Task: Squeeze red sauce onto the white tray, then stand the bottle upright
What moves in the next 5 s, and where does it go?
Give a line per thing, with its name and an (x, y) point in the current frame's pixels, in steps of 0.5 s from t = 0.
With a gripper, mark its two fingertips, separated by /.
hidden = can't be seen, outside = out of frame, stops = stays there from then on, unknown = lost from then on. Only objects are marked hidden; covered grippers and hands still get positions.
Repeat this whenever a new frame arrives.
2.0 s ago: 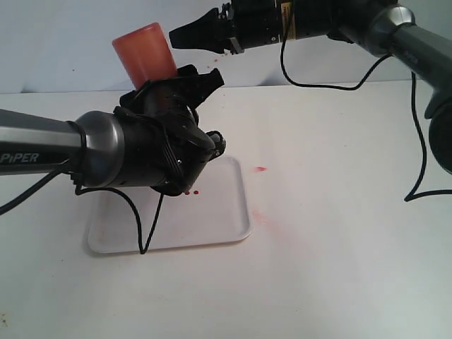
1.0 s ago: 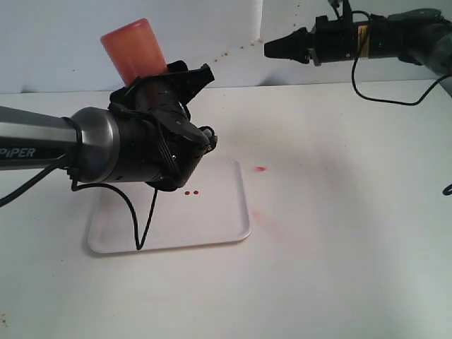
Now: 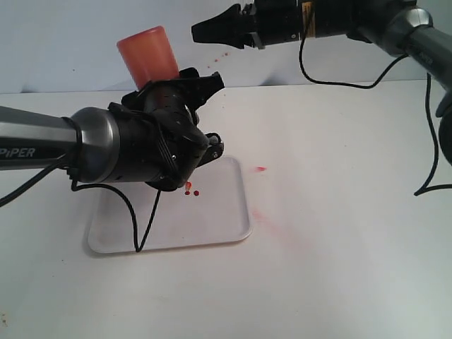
red sauce squeeze bottle: (162, 101) (163, 102) (167, 105) (167, 105) (173, 103) (176, 102) (171, 102) (167, 102) (152, 111) (113, 139) (111, 125)
robot's left gripper: (185, 77)/(147, 94) (187, 79)/(149, 95) (193, 84)/(154, 95) (193, 86)/(153, 95) (194, 85)/(155, 94) (204, 83)/(164, 90) (193, 85)/(153, 94) (190, 84)/(151, 93) (174, 81)/(140, 104) (103, 119)/(95, 158) (112, 98)/(131, 134)
robot's right gripper: (191, 35)/(206, 34) (160, 57)/(175, 56) (147, 52)/(163, 48) (147, 52)/(162, 49) (151, 50)/(166, 47) (172, 45)/(184, 42) (194, 33)/(194, 33) (213, 27)/(213, 27) (276, 12)/(276, 12) (288, 8)/(288, 8) (286, 32)/(286, 32)

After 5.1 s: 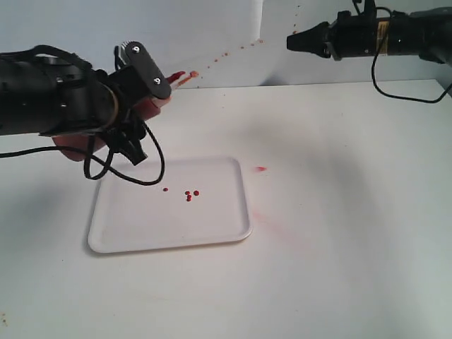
red sauce squeeze bottle: (113, 120) (92, 134) (76, 90) (82, 95) (149, 59) (207, 81) (224, 88) (226, 91) (226, 92) (232, 93) (263, 92)
robot's left gripper: (108, 96)/(131, 130) (92, 119)/(121, 140) (92, 79)/(114, 96) (97, 85)/(119, 92) (166, 56)/(181, 65) (226, 70)/(241, 86) (237, 78)/(249, 95) (240, 80)/(251, 96) (241, 84)/(251, 100) (240, 72)/(255, 98) (201, 59)/(216, 79)
robot's right gripper: (285, 44)/(285, 44) (280, 56)/(283, 57) (227, 71)/(240, 67) (189, 84)/(201, 74) (207, 83)/(216, 62) (278, 63)/(289, 46) (270, 113)/(279, 94) (213, 128)/(221, 104) (209, 127)/(216, 105) (215, 125)/(224, 105) (244, 122)/(253, 102)

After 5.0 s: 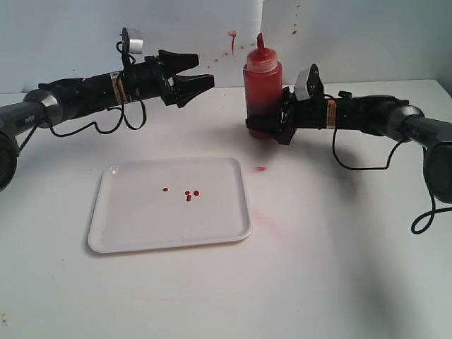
red sauce squeeze bottle: (263, 92) (266, 97) (264, 101) stops
robot's left gripper: (201, 59)/(216, 79) (186, 59)/(201, 77) (186, 61)/(201, 79) (186, 61)/(201, 79) (180, 60)/(194, 79) (151, 68)/(162, 85) outside outside outside outside outside
robot's right gripper: (244, 122)/(253, 102) (242, 127)/(252, 110) (240, 114)/(253, 83) (227, 52)/(243, 27) outside outside outside outside outside outside outside

